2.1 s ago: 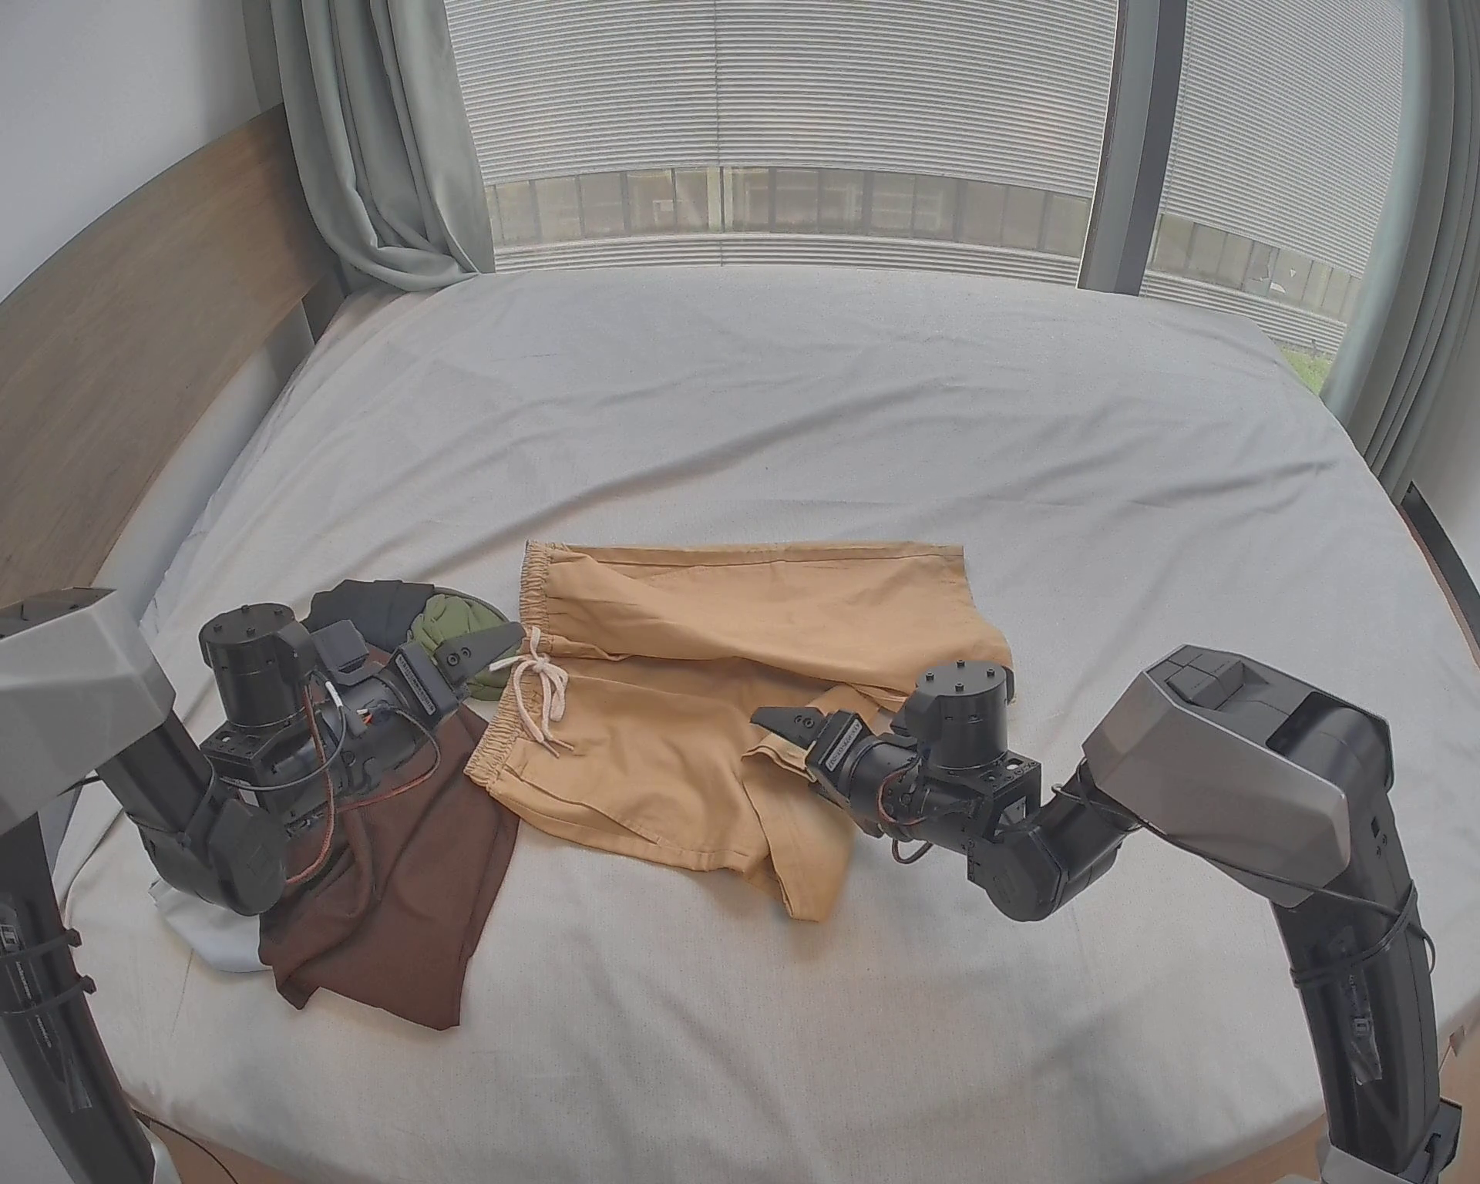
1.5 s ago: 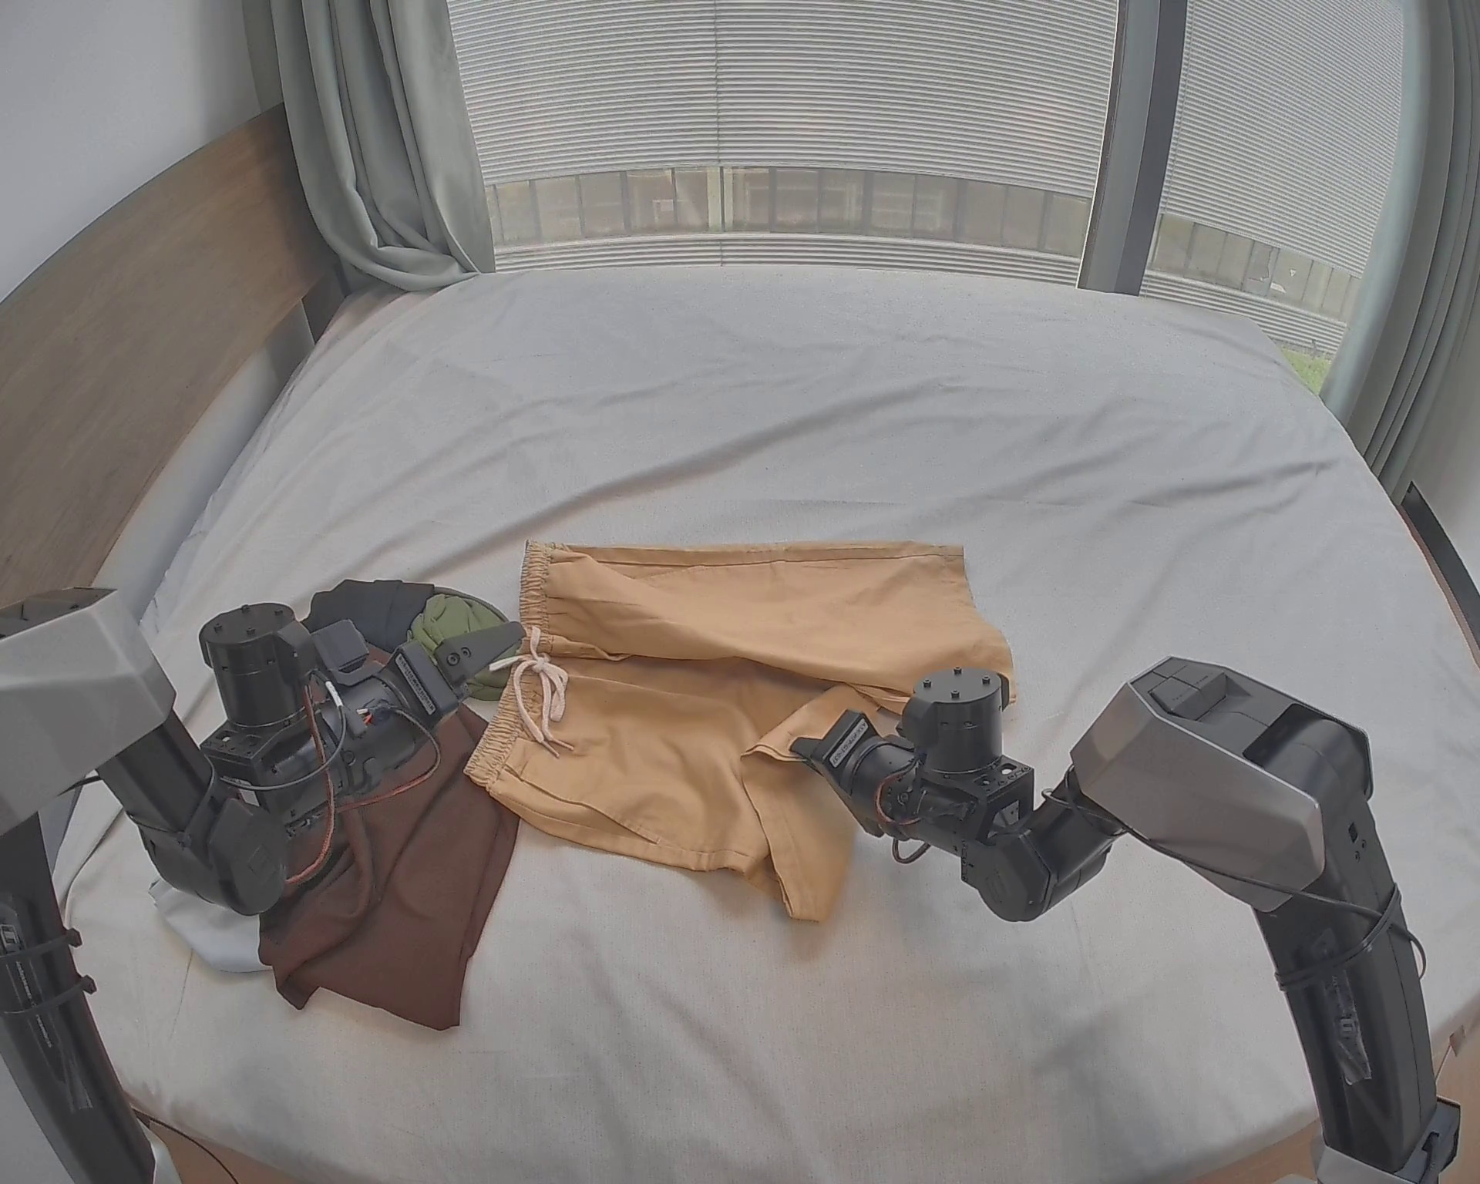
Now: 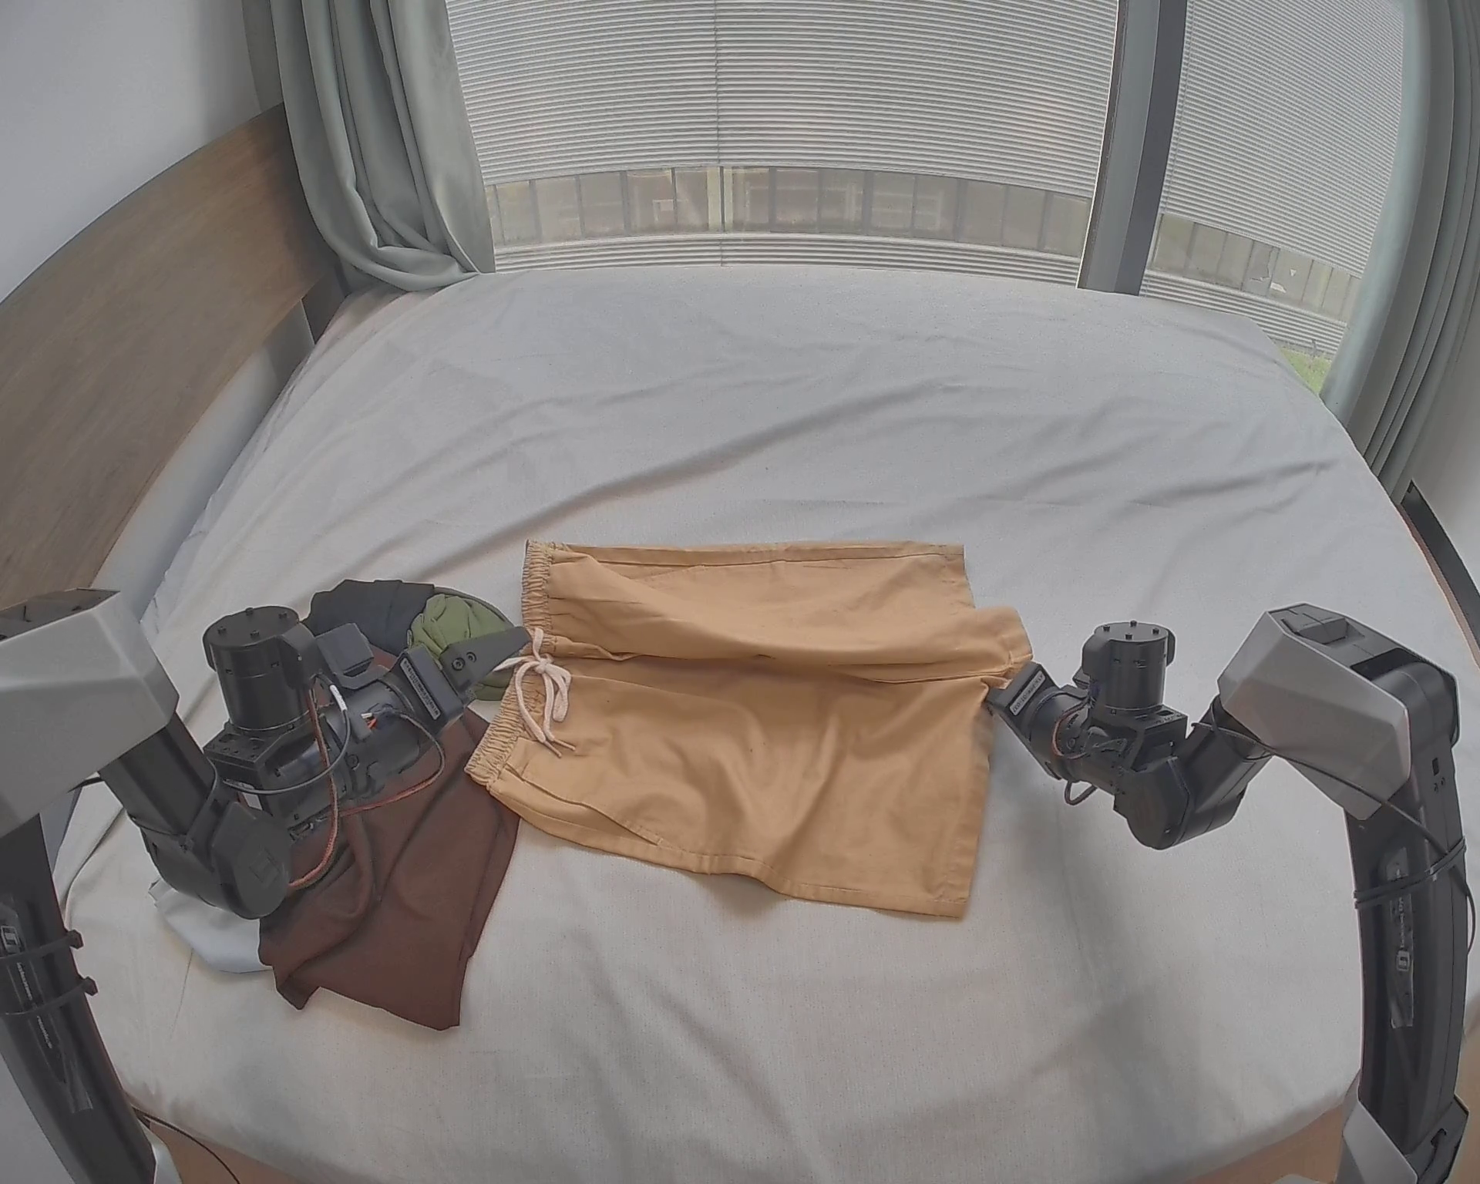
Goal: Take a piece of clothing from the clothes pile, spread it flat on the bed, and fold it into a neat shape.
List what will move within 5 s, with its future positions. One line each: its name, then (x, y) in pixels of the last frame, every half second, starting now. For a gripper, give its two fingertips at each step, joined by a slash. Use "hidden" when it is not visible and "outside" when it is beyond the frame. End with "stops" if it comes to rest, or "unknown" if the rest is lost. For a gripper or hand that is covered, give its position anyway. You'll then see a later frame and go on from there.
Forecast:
robot's left gripper: (470, 689)/(523, 635) (467, 694)/(521, 641) (469, 701)/(522, 649) (470, 730)/(526, 681) (464, 771)/(524, 728) (462, 775)/(520, 733) (469, 768)/(528, 727) (477, 766)/(536, 726) (502, 749)/(507, 745) stops
robot's right gripper: (995, 691)/(998, 695) (1007, 691)/(1010, 694) (1007, 637)/(1061, 692) (1020, 634)/(1075, 690) (1014, 629)/(1069, 685) (1014, 620)/(1069, 676) (1017, 609)/(1070, 665) (1014, 611)/(1068, 667) (1003, 656)/(1059, 708) (967, 795)/(1031, 829) (933, 836)/(998, 864)

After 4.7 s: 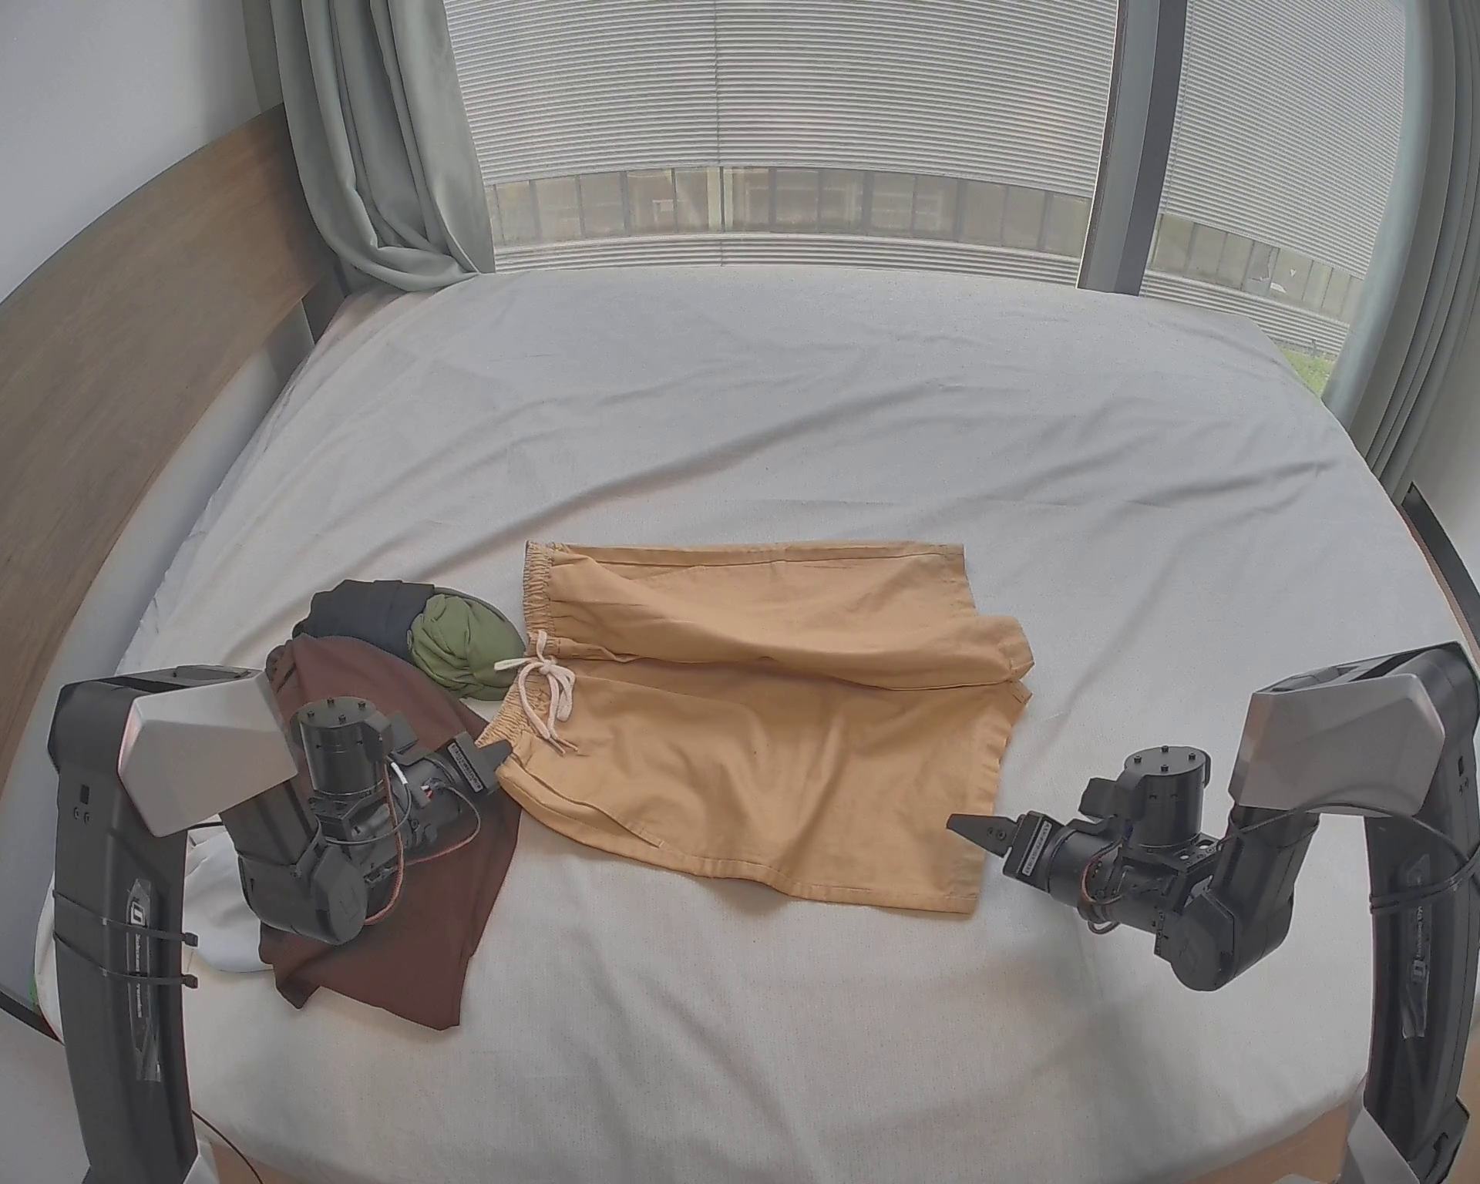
tan drawstring shorts: (765, 717) (765, 717) (765, 717) (766, 720) (770, 735) (772, 765) (775, 791) (776, 817) (773, 838) stops
robot's left gripper: (503, 747)/(508, 744) (501, 745)/(506, 742) (501, 744)/(505, 741) (500, 747)/(504, 744) (498, 786)/(503, 783) (495, 842)/(500, 840) (489, 901)/(495, 900) (488, 951)/(494, 950) (486, 1000)/(493, 1001) stops
robot's right gripper: (955, 816)/(1019, 848) (923, 849)/(989, 875) (932, 873)/(965, 886) (956, 882)/(959, 883) (1003, 899)/(1007, 900) (1019, 923)/(1023, 924) (1038, 955)/(1043, 955) (1052, 990)/(1057, 990) stops

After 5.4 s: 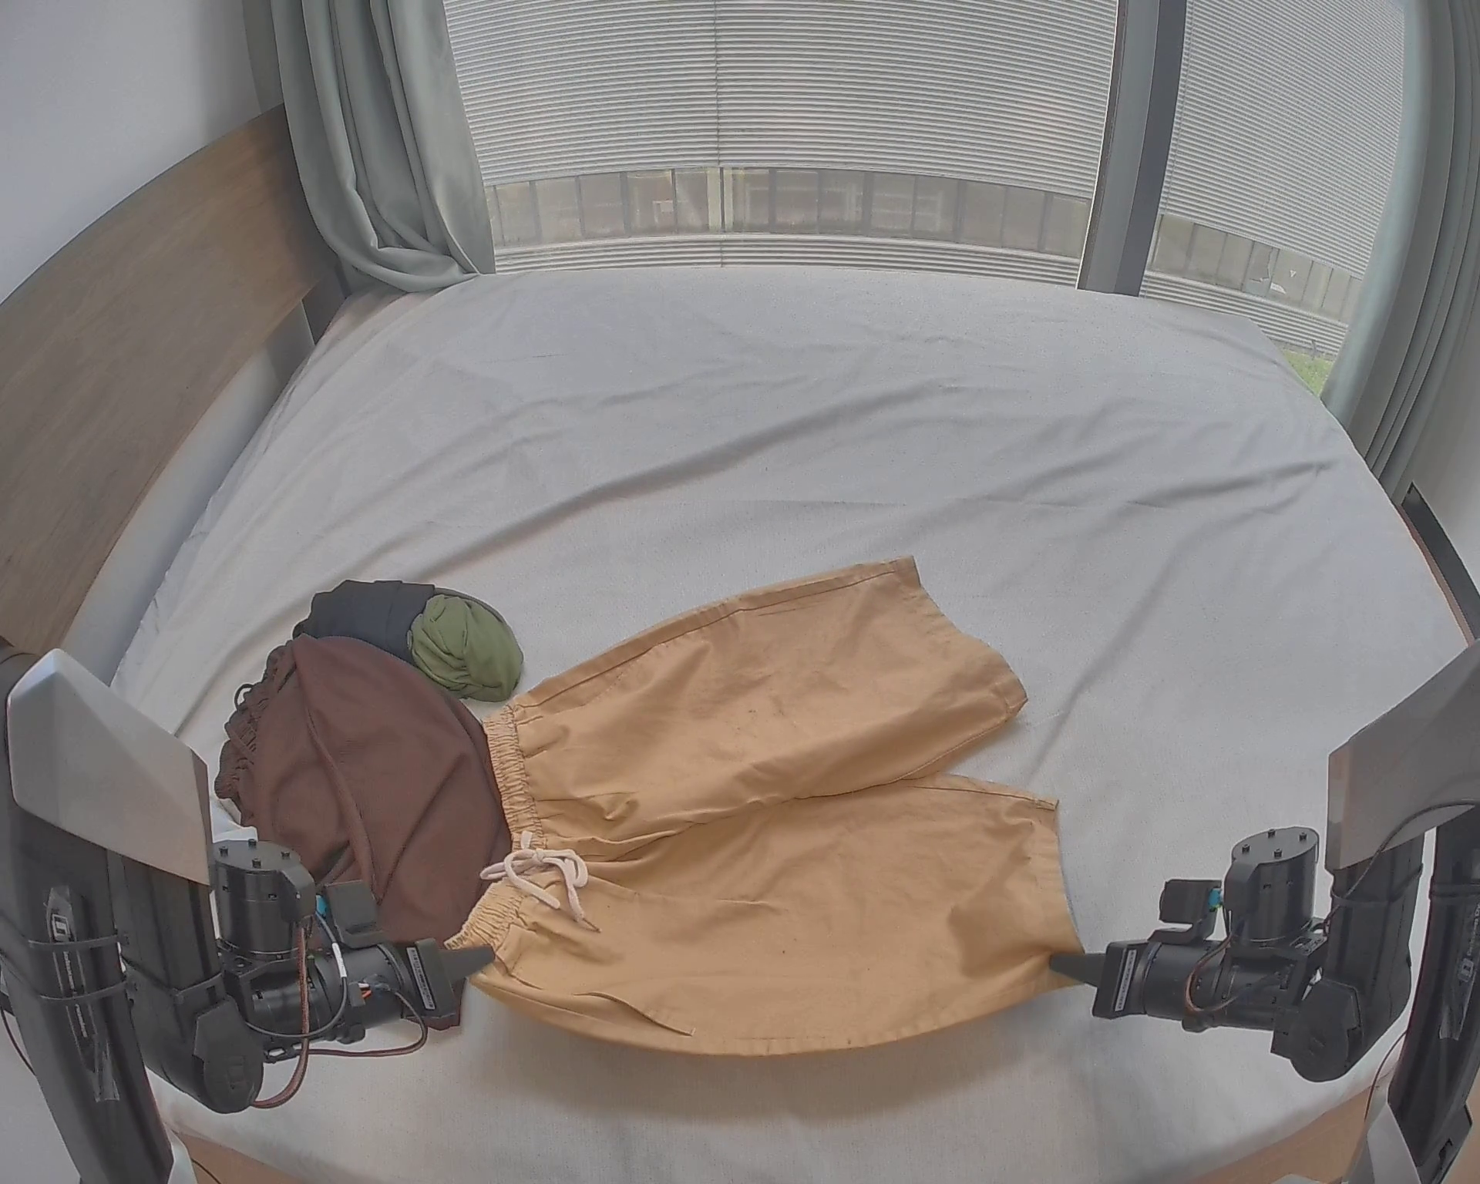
tan drawstring shorts: (768, 832) (757, 793) (750, 757) (754, 738) (765, 718) (764, 710) (763, 702) stops
robot's left gripper: (482, 953)/(488, 952) (485, 879)/(491, 877) (484, 853)/(490, 851) (479, 828)/(484, 825) (471, 793)/(477, 789) (465, 769)/(470, 765) (463, 757)/(468, 753) (460, 742)/(465, 737) (468, 720)/(472, 716) (472, 707)/(476, 702) (481, 704)/(485, 700)
robot's right gripper: (1056, 958)/(1060, 957) (1047, 845)/(1051, 845) (1055, 775)/(1059, 776) (1054, 718)/(1058, 719) (1043, 622)/(1047, 624) (1032, 577)/(1036, 579) (1019, 557)/(1023, 559) (1013, 540)/(1017, 542) (1007, 538)/(1011, 540) (978, 534)/(982, 536) (959, 545)/(963, 547)

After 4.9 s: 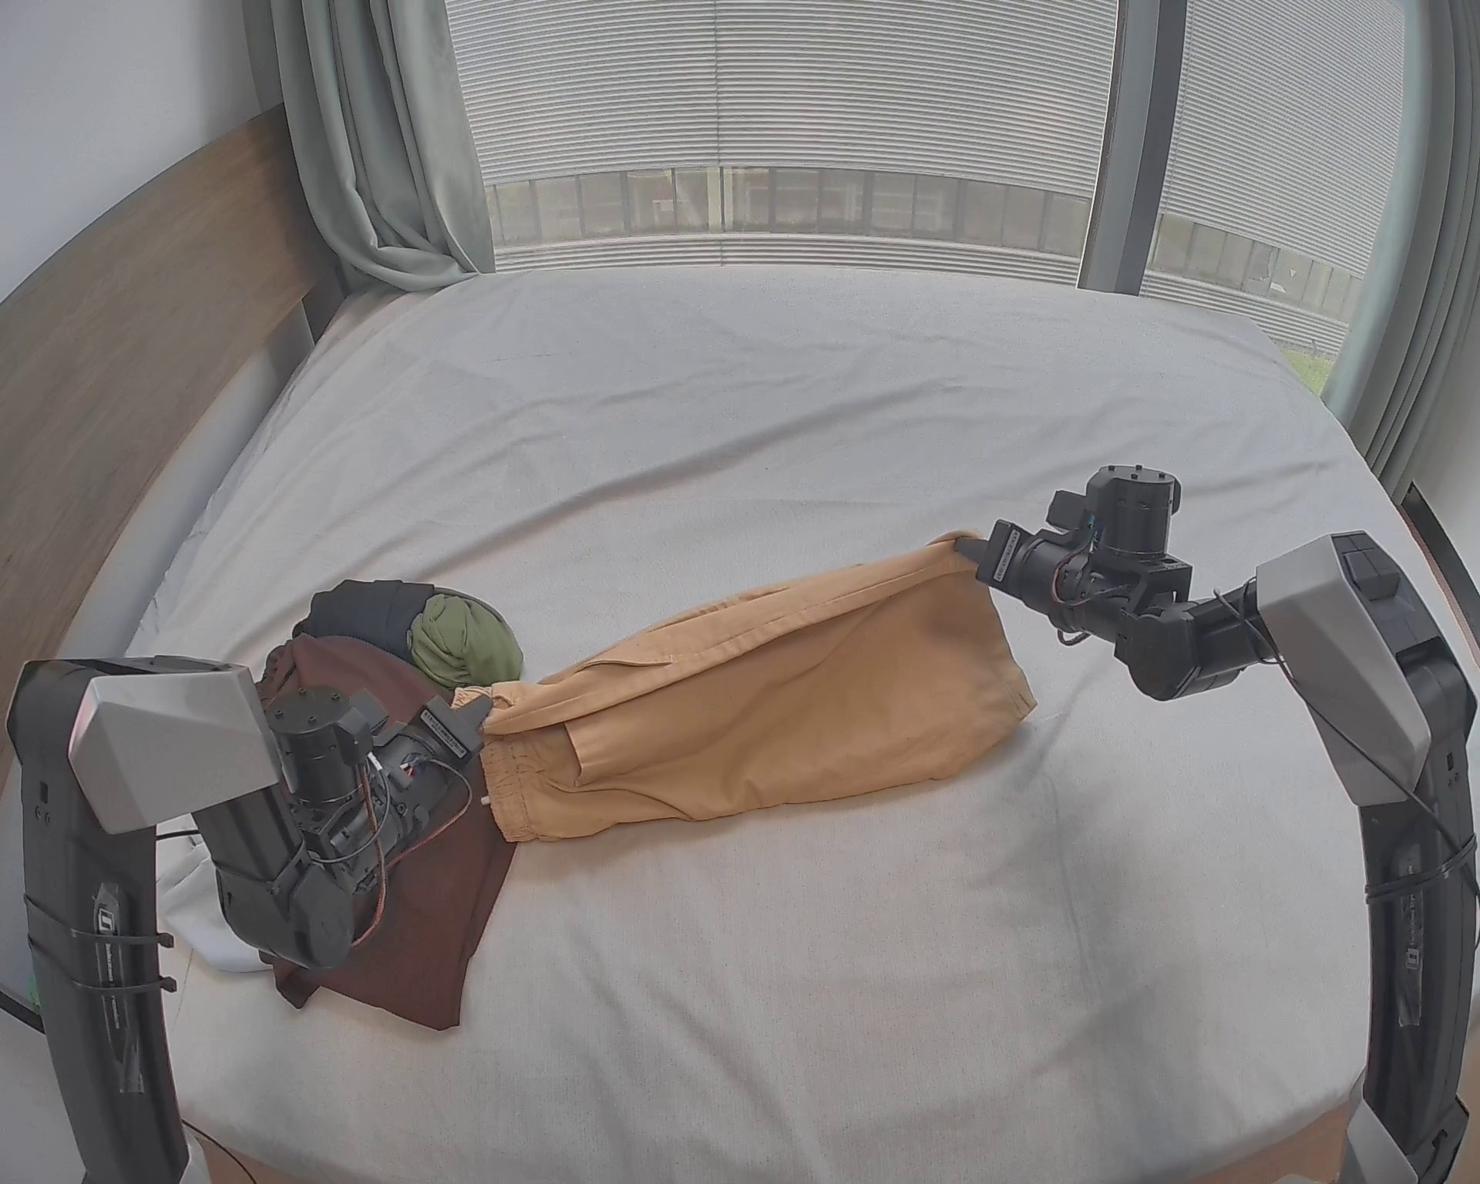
robot's left gripper: (479, 704)/(483, 699) (485, 708)/(489, 704) (440, 727)/(489, 669) (449, 715)/(500, 656) (454, 674)/(513, 621) (454, 676)/(531, 645) stops
robot's right gripper: (962, 542)/(966, 544) (955, 550)/(958, 552) (917, 527)/(979, 560) (938, 538)/(1002, 575) (978, 556)/(1041, 592) (993, 623)/(1050, 653) (965, 685)/(1022, 712) (945, 720)/(1003, 747) (932, 733)/(990, 761) (906, 731)/(966, 761) (868, 700)/(928, 733)

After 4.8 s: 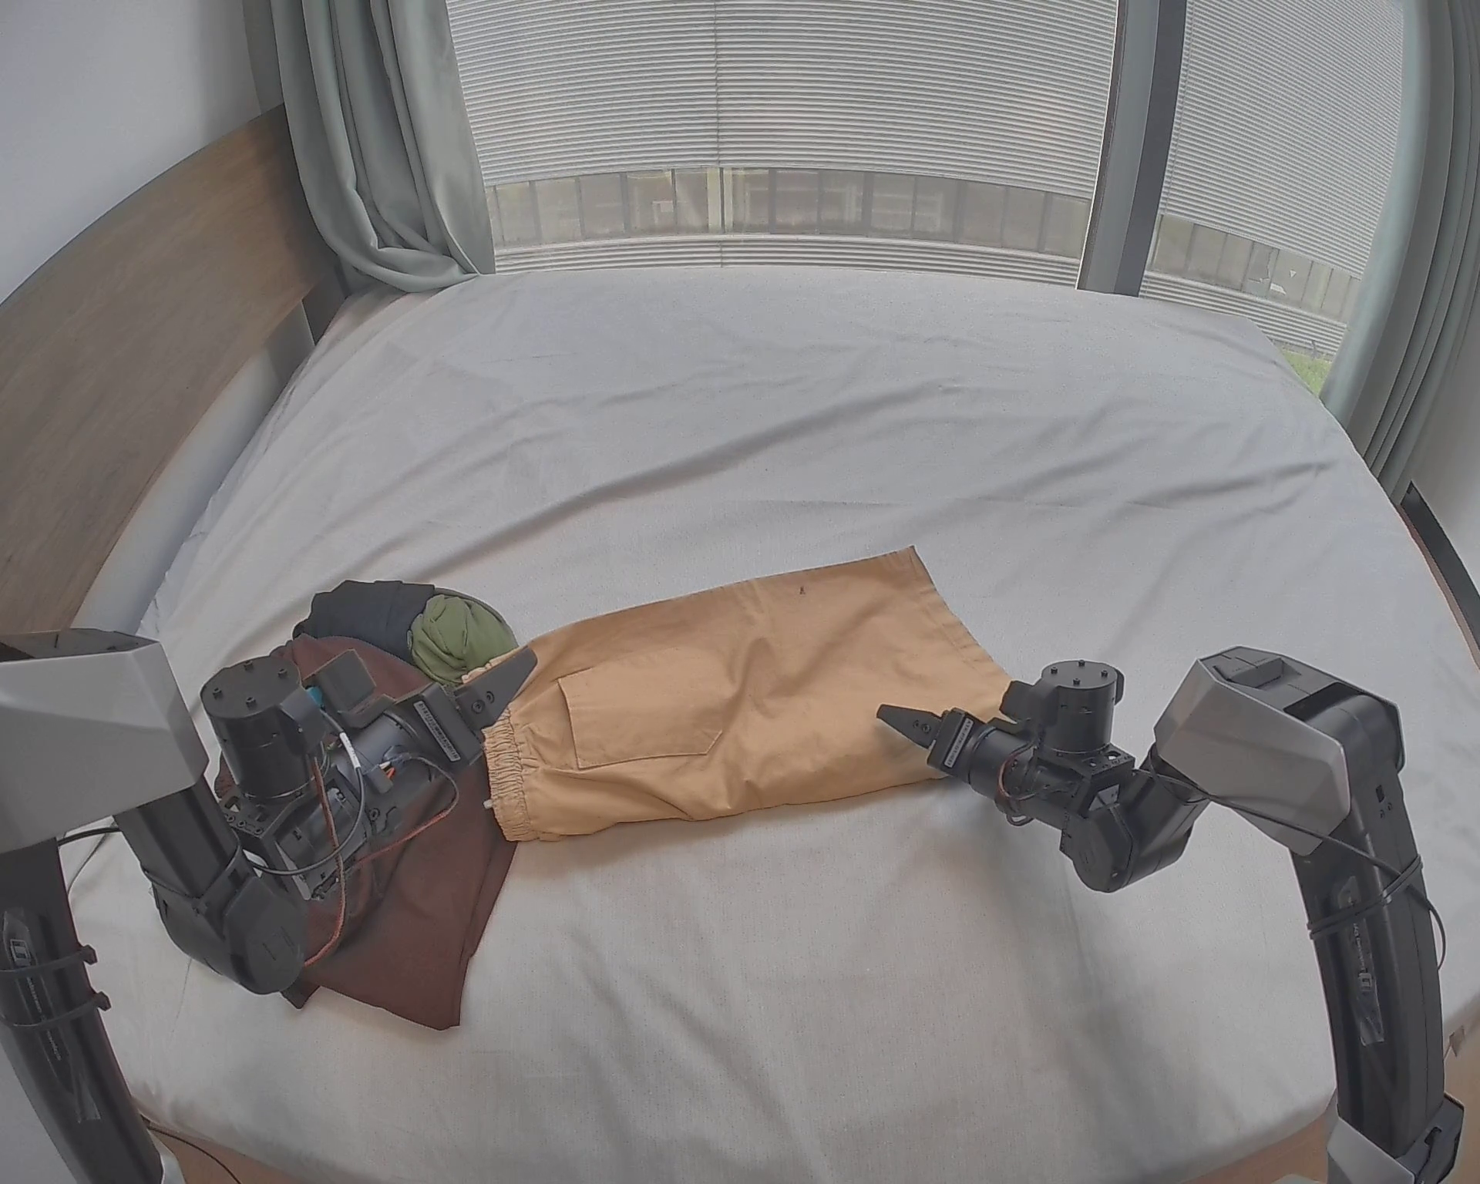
tan drawstring shorts: (747, 696) (747, 696) (750, 700) (767, 726) (800, 776) (838, 822) (853, 840) stops
robot's left gripper: (453, 686)/(528, 655) (454, 688)/(529, 656) (457, 694)/(532, 662) (458, 697)/(533, 665) (458, 698)/(533, 665) (463, 700)/(537, 667) (484, 707)/(554, 668) (505, 748)/(573, 720) (520, 788)/(586, 760) (537, 833)/(599, 800) (561, 866)/(623, 836)
robot's right gripper: (885, 711)/(945, 742) (859, 698)/(918, 732) (882, 732)/(888, 736) (899, 761)/(903, 763) (955, 828)/(960, 830) (1009, 897)/(1014, 899) (980, 923)/(1049, 938) (966, 1008)/(1046, 1005) (918, 922)/(990, 920) (932, 860)/(998, 867) (953, 837)/(1015, 848)

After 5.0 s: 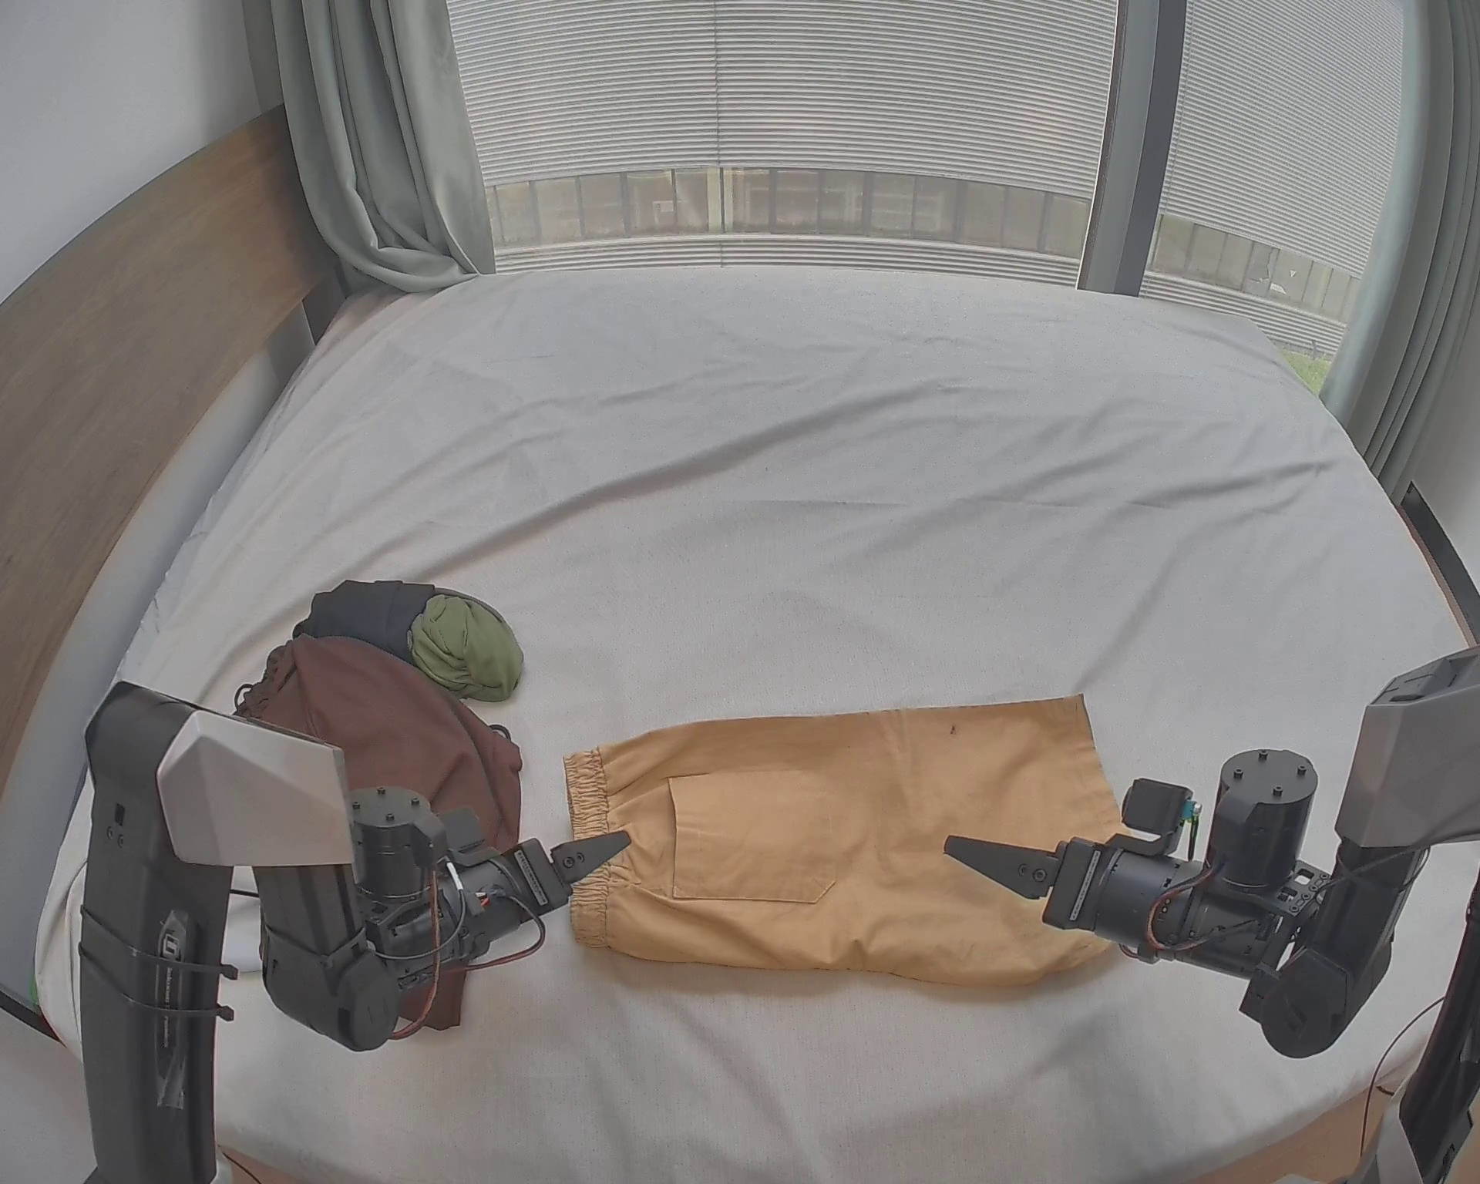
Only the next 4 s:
tan drawstring shorts: (856, 844) (856, 844) (855, 844) (851, 844) (830, 839) (774, 846) (720, 854) (711, 858) (738, 856)
robot's left gripper: (561, 866)/(623, 836) (601, 861)/(664, 830) (615, 850)/(673, 823) (624, 850)/(632, 846) (604, 827)/(612, 822) (538, 818)/(546, 813) (471, 815)/(478, 810) (466, 822)/(472, 817) (526, 807)/(533, 804)

